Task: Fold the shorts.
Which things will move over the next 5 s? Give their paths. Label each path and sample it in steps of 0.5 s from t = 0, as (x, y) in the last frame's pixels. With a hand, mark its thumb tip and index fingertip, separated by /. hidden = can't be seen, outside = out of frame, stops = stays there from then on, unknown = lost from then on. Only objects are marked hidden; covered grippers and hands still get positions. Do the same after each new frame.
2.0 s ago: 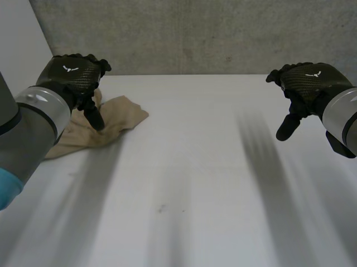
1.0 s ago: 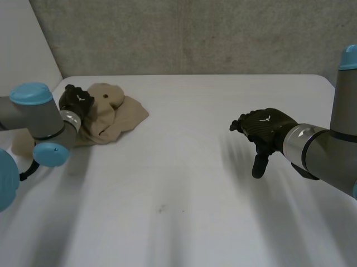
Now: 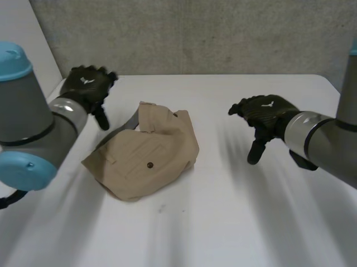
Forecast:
tan shorts: (146, 151) (146, 151) (146, 151) (146, 151) (148, 133) (150, 111) (158, 122) (169, 153) (176, 170) (176, 169) (174, 166)
left robot hand: (106, 128)/(116, 78) (88, 152)/(93, 136) (90, 71)/(81, 23) (99, 152)/(101, 111) (147, 151)/(156, 111) (202, 129)/(216, 84) (187, 146)/(200, 105) (133, 185)/(141, 151) (102, 217)/(108, 188) (98, 226)/(104, 197) (101, 204)/(106, 191)
right robot hand: (252, 162)/(230, 113) (229, 180)/(205, 133) (238, 171)/(215, 121) (242, 170)/(219, 121) (258, 157)/(237, 107) (276, 140)/(258, 90) (277, 158)/(258, 112) (268, 195)/(245, 156) (261, 212)/(238, 181) (255, 199)/(243, 182) (248, 177)/(240, 164)

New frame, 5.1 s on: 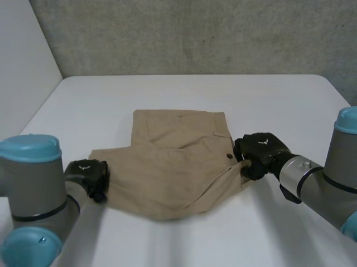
tan shorts: (174, 166) (178, 157) (185, 166) (192, 175) (195, 179) (185, 89) (182, 74) (189, 146) (188, 174) (186, 189) (185, 189)
left robot hand: (102, 200)/(106, 190) (96, 139)/(100, 131) (108, 163)/(114, 144) (120, 188)/(127, 158) (130, 191)/(136, 177) outside outside (115, 212)/(123, 196) (126, 183)/(136, 158) (134, 155)/(148, 125) (128, 161)/(141, 143)
right robot hand: (247, 173)/(239, 161) (287, 142)/(277, 132) (279, 153)/(270, 141) (271, 164)/(262, 150) (268, 170)/(259, 155) outside outside (277, 203)/(261, 185) (282, 213)/(263, 193) (288, 223)/(266, 201) (287, 221)/(266, 200)

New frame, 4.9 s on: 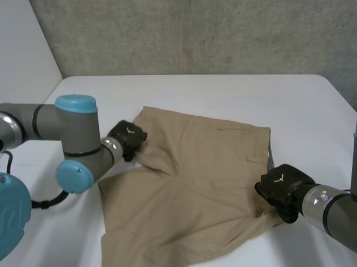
tan shorts: (186, 189) (183, 191) (182, 191) (181, 191) (180, 189) (180, 184) (180, 182) (180, 182) (180, 182) (181, 176) (186, 163)
left robot hand: (130, 160)/(142, 145) (120, 168)/(138, 139) (112, 167)/(125, 143) (100, 178)/(115, 155) (101, 190)/(114, 160) (114, 225)/(126, 188) (120, 266)/(132, 235) (122, 266)/(133, 238) (124, 266)/(133, 240) (127, 245)/(137, 216) (133, 189)/(144, 154)
right robot hand: (287, 221)/(266, 200) (286, 220)/(265, 200) (287, 222)/(265, 201) (287, 221)/(266, 201) (280, 206)/(263, 188) (267, 178)/(259, 165) (264, 173)/(257, 160) (265, 174)/(258, 161) (266, 175)/(258, 162) (267, 165)/(259, 147) (266, 137)/(259, 107)

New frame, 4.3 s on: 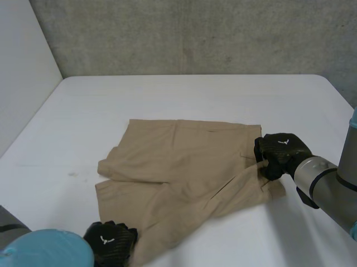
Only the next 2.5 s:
tan shorts: (180, 182) (184, 168) (189, 155) (193, 141) stops
left robot hand: (125, 266)/(134, 241) (131, 211)/(141, 179) (136, 155)/(148, 116) (142, 99)/(155, 53) (134, 141)/(141, 89) (130, 176)/(137, 126)
right robot hand: (267, 176)/(259, 162) (266, 148)/(259, 123) (266, 120)/(260, 84) (266, 92)/(260, 45) (266, 138)/(258, 99) (271, 164)/(264, 145)

